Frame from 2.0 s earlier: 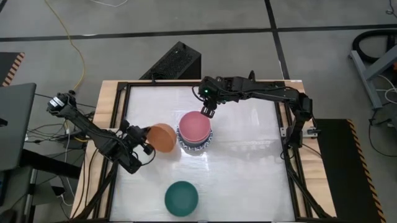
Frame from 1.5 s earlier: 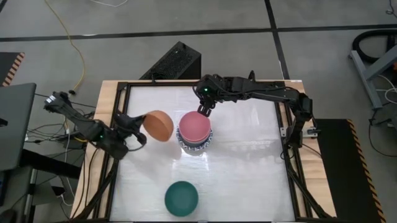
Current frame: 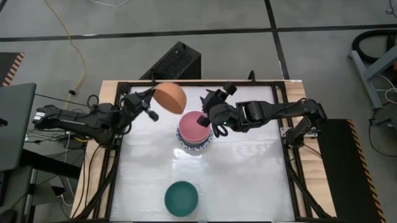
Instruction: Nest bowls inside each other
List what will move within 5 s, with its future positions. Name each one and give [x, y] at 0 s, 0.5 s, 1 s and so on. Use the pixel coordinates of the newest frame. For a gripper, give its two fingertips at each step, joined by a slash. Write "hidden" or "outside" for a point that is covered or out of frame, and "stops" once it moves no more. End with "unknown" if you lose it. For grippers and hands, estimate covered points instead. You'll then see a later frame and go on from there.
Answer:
orange bowl: [170, 98] [176, 83] [174, 70] [175, 66] [179, 66] [179, 66] [179, 67] [178, 68] [180, 68] [182, 71] [187, 73]
robot's left gripper: [154, 87]/[154, 87] [160, 77]/[160, 77] [156, 66]/[156, 66] [155, 64]/[155, 64] [162, 65]/[162, 65] [163, 66]/[163, 66] [162, 66]/[162, 66] [162, 66]/[162, 66] [162, 67]/[162, 67] [165, 69]/[167, 69] [162, 71]/[171, 75]
robot's right gripper: [201, 98]/[207, 90] [202, 94]/[208, 87] [194, 89]/[201, 82] [188, 82]/[195, 75] [188, 76]/[195, 69] [184, 75]/[191, 70] [183, 82]/[190, 76] [188, 71]/[195, 66] [194, 69]/[196, 67] [197, 68]/[197, 68] [199, 70]/[199, 70]

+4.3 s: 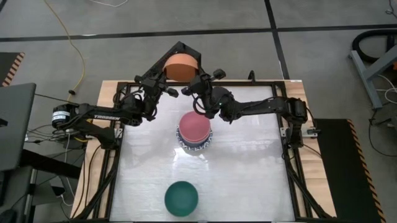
orange bowl: [181, 68] [182, 76] [193, 69] [214, 78] [229, 98] [220, 121] [212, 137] [201, 129] [196, 114] [195, 114] [195, 119]
robot's left gripper: [164, 68]/[164, 68] [164, 70]/[170, 72] [158, 71]/[167, 77] [154, 76]/[162, 83] [156, 88]/[162, 96] [151, 100]/[154, 109] [150, 107]/[150, 116] [157, 112]/[158, 120] [160, 115]/[161, 122] stops
robot's right gripper: [196, 68]/[197, 67] [197, 71]/[197, 71] [208, 62]/[208, 62] [228, 67]/[228, 66] [236, 90]/[236, 89] [222, 115]/[222, 114] [207, 125]/[207, 124] [198, 117]/[198, 117] [197, 103]/[197, 103] [201, 102]/[201, 102] [198, 105]/[198, 105]

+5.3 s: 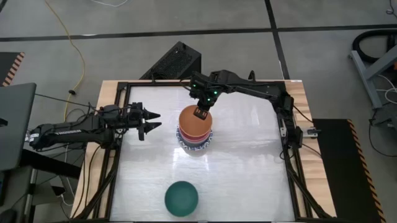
robot's left gripper: [160, 116]/[161, 123] [160, 116]/[161, 123] [160, 116]/[161, 123] [160, 117]/[161, 123] [160, 117]/[161, 124] [160, 117]/[161, 124] [160, 118]/[161, 126] [162, 133]/[161, 142] [165, 147]/[164, 156] [170, 162]/[170, 172] [172, 174]/[174, 184]
robot's right gripper: [199, 111]/[199, 110] [198, 111]/[198, 111] [199, 114]/[199, 114] [198, 115]/[199, 114] [198, 117]/[200, 114] [203, 119]/[205, 114] [203, 109]/[205, 104] [218, 97]/[221, 90] [234, 103]/[237, 96] [232, 118]/[236, 110] [237, 131]/[241, 123]

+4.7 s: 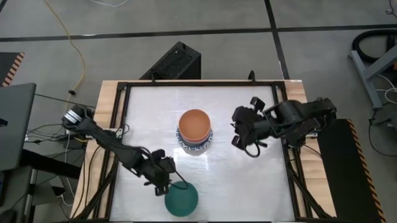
robot's left gripper: [170, 169]/[172, 179] [172, 174]/[174, 184] [171, 170]/[173, 180] [172, 173]/[174, 182] [171, 175]/[173, 184] [171, 174]/[173, 183] [170, 172]/[172, 182] [172, 171]/[174, 180] [174, 173]/[175, 183] [173, 176]/[175, 185] [177, 180]/[177, 190]
robot's right gripper: [233, 124]/[236, 117] [246, 123]/[250, 115] [249, 121]/[253, 113] [251, 119]/[255, 111] [261, 108]/[264, 100] [276, 104]/[278, 97] [273, 111]/[275, 104] [272, 112]/[274, 105] [272, 113]/[274, 105] stops

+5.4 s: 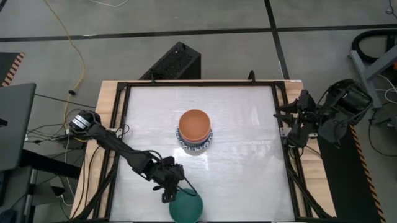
green bowl: [186, 206] [185, 205] [184, 203] [178, 202] [176, 189] [173, 176] [166, 176] [157, 181] [177, 173] [195, 137] [197, 107]
robot's left gripper: [178, 177]/[179, 189] [177, 178]/[179, 189] [175, 185]/[176, 194] [177, 187]/[177, 187] [175, 171]/[175, 171] [172, 157]/[172, 157] [161, 158]/[161, 158] [154, 161]/[154, 161] [177, 153]/[177, 153] [192, 116]/[192, 116] [192, 89]/[192, 89]
robot's right gripper: [269, 116]/[272, 109] [269, 117]/[271, 109] [268, 119]/[270, 112] [267, 120]/[269, 112] [265, 122]/[268, 115] [260, 128]/[263, 121] [253, 135]/[257, 127] [247, 130]/[252, 123] [241, 127]/[246, 120] [232, 117]/[239, 110] [227, 106]/[235, 102]

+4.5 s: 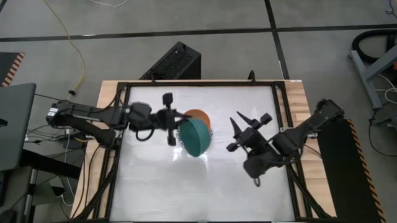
green bowl: [195, 137] [197, 107] [190, 84] [184, 71] [182, 68] [186, 68] [191, 69] [196, 71] [199, 104] [198, 114] [198, 117]
robot's left gripper: [192, 116]/[192, 116] [192, 89]/[192, 89] [180, 70]/[180, 70] [170, 59]/[170, 59] [169, 58]/[169, 58] [171, 60]/[172, 60] [176, 68]/[180, 73] [163, 69]/[169, 79] [158, 92]/[159, 103] [158, 100]/[158, 111] [158, 102]/[158, 113]
robot's right gripper: [232, 117]/[239, 110] [227, 106]/[235, 102] [208, 92]/[215, 87] [192, 80]/[198, 74] [191, 70]/[198, 65] [199, 64]/[201, 63] [203, 62]/[203, 62] [204, 62]/[204, 61] [205, 94]/[205, 94] [200, 106]/[200, 106] [200, 107]/[200, 107]

